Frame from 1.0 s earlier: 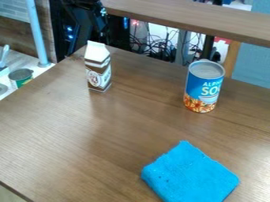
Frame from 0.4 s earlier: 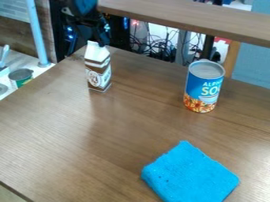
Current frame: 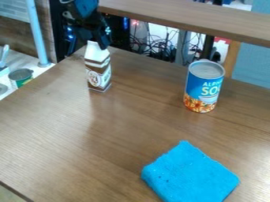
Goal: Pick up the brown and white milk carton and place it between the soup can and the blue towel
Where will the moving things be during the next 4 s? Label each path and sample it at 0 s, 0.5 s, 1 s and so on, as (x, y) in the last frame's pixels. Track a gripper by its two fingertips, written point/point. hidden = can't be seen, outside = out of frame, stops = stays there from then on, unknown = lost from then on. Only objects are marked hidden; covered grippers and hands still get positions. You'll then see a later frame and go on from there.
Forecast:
brown and white milk carton: (98, 67) (98, 67) (97, 67) (112, 54) (137, 31) (171, 19) (242, 46) (252, 90) (238, 112)
black robot gripper: (84, 43)/(104, 49) (84, 47)/(104, 52) (85, 50)/(103, 56) outside outside outside (227, 27)/(251, 38) (238, 70)/(262, 84) (227, 94)/(249, 110)

